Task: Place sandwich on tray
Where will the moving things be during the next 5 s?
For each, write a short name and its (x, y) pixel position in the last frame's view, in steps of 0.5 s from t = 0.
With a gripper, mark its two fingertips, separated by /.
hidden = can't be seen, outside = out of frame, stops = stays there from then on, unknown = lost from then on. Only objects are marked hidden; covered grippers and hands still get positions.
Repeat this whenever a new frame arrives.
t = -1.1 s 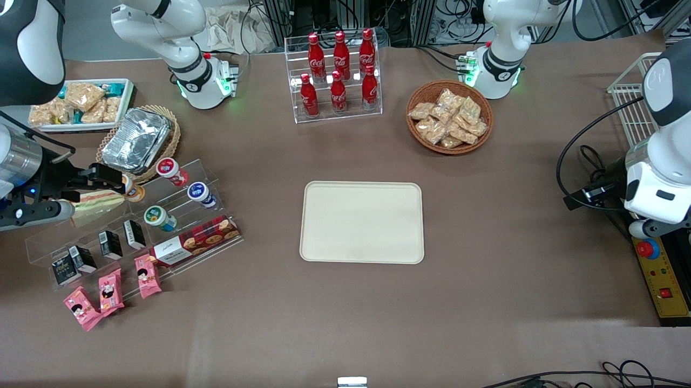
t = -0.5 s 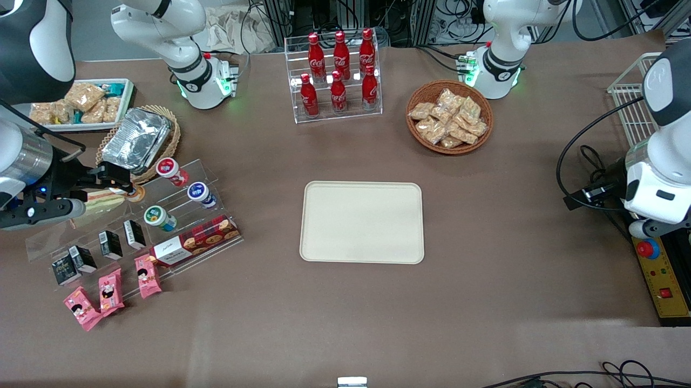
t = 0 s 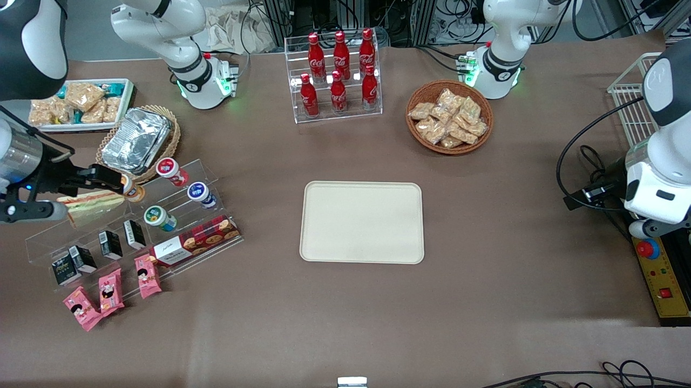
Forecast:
triangular sandwich: (91, 205) (91, 205) (91, 205) (91, 205) (91, 205) (91, 205) (91, 205) (91, 205) (75, 212) (58, 221) (88, 221)
gripper: (80, 192)/(122, 190) (47, 177)/(83, 192) (18, 169)/(45, 194) (21, 170)/(42, 197) (43, 180)/(60, 206) (58, 187)/(74, 213) (68, 194)/(82, 219) (73, 199)/(83, 217) (70, 208)/(76, 217) (38, 219)/(47, 226) (68, 222)/(82, 224)

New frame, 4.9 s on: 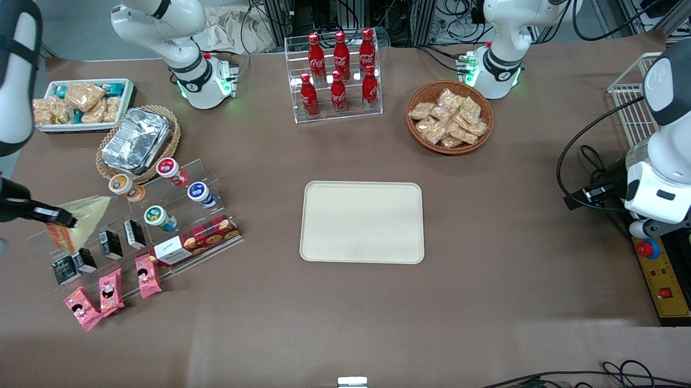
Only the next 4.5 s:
triangular sandwich: (77, 221) (158, 223) (255, 223) (320, 222) (342, 223) (342, 234) stops
gripper: (60, 220)/(74, 223) (139, 222)/(155, 220) (255, 212)/(268, 205) (311, 218)/(320, 208) (339, 222)/(344, 212) (343, 235)/(346, 225) (344, 239)/(349, 221) (330, 244)/(346, 218) (261, 240)/(291, 218) (180, 230)/(214, 214)

